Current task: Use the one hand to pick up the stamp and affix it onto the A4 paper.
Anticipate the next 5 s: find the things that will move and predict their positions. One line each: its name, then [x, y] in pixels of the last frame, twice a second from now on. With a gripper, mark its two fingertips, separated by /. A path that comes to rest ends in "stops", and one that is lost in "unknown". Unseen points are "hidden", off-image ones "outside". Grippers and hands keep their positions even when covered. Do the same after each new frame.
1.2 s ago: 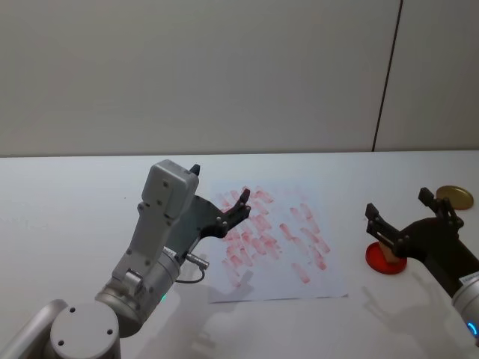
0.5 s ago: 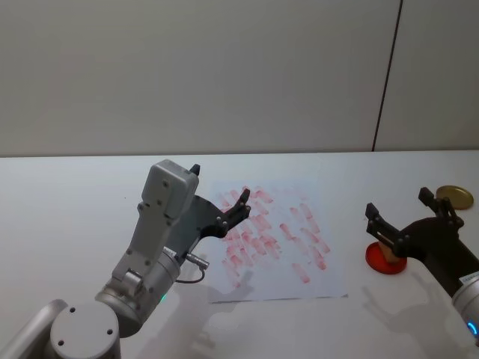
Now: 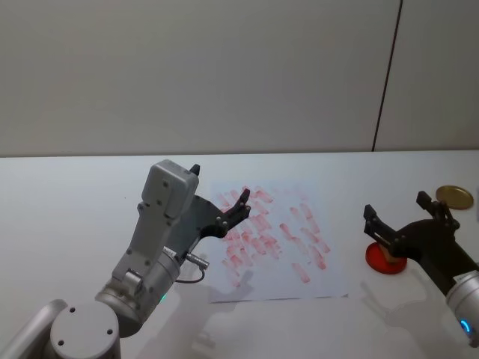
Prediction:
wooden stamp: [390, 248] [390, 248] [389, 248] [388, 249] [387, 249] [386, 247] [387, 239] [388, 230] [357, 212] [314, 226] [291, 245]
robot's right gripper: [365, 212]/[415, 198] [357, 221]/[404, 213] [355, 230]/[401, 225] [362, 239]/[399, 236] [373, 241]/[388, 240] [380, 244]/[391, 243] [382, 247]/[393, 247] [380, 228]/[390, 227] [348, 195]/[358, 193] [298, 218]/[308, 215] [277, 247]/[287, 243]

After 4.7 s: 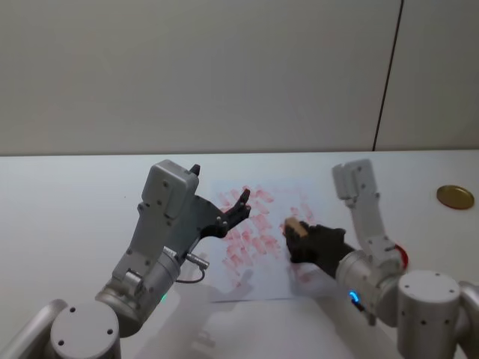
wooden stamp: [297, 239] [287, 250] [283, 256] [298, 245] [322, 225] [347, 205] [371, 218] [391, 242] [393, 247] [391, 250] [390, 253]
robot's right gripper: [286, 231]/[296, 228] [276, 250]/[286, 247] [276, 258]/[285, 254] [279, 256]/[288, 253] [290, 218]/[300, 214] [329, 184]/[340, 181] [360, 214]/[371, 213] [381, 238]/[392, 237] [379, 239]/[396, 237] [359, 230]/[397, 225] [359, 204]/[407, 195]

